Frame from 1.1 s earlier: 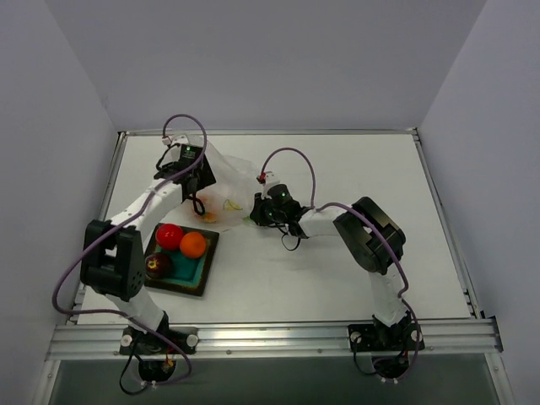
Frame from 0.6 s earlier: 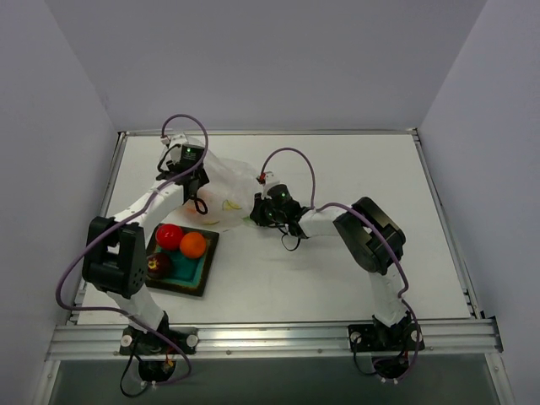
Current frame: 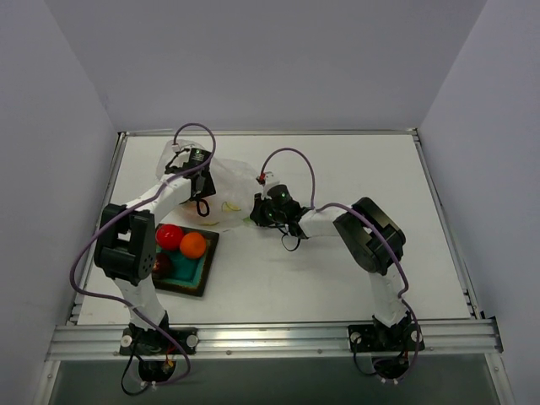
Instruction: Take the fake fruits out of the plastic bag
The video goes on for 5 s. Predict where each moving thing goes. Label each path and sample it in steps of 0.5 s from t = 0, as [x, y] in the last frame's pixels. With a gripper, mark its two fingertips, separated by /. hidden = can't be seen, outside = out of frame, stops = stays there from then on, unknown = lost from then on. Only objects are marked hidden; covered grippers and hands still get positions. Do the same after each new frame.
orange persimmon with green leaves: [192, 201] [192, 200] [195, 194] [209, 186] [213, 184] [214, 185] [215, 186] [214, 182] [207, 169] [182, 223] hidden
left gripper: [210, 196]/[192, 197] [213, 199]/[194, 203] [214, 191]/[197, 195] [208, 197]/[197, 187] [212, 184]/[199, 173] [225, 176]/[206, 177] [228, 183]/[208, 185] [227, 181]/[208, 178] [221, 171]/[205, 155] [195, 231]/[176, 202] [196, 264]/[178, 239]

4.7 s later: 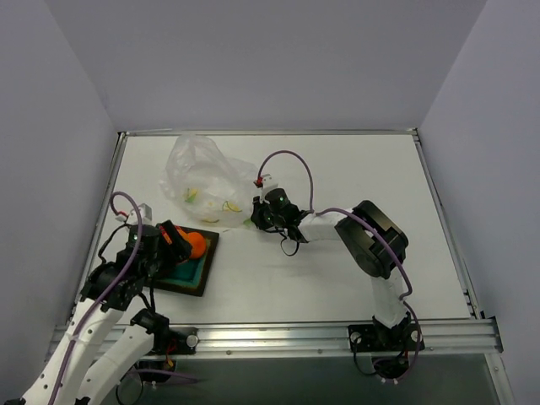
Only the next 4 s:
orange persimmon with green leaves: [174, 240] hidden hidden [188, 269] stops
translucent plastic bag: [208, 183] [208, 183] [208, 183] [208, 183] [206, 182] [200, 173] [203, 176] stops
left gripper: [189, 251]/[167, 223] [201, 272]/[186, 250] [207, 271]/[192, 246] [211, 246]/[193, 230] [195, 197]/[170, 199] [183, 203]/[156, 205] [165, 201]/[144, 208] [158, 201]/[139, 211] [155, 202]/[138, 213]
right gripper: [251, 219]/[252, 215] [251, 219]/[252, 215] [252, 219]/[253, 215] [252, 219]/[253, 215] [248, 219]/[248, 214] [240, 214]/[234, 205] [272, 209]/[261, 189] [321, 221]/[315, 196] [368, 235]/[369, 209]

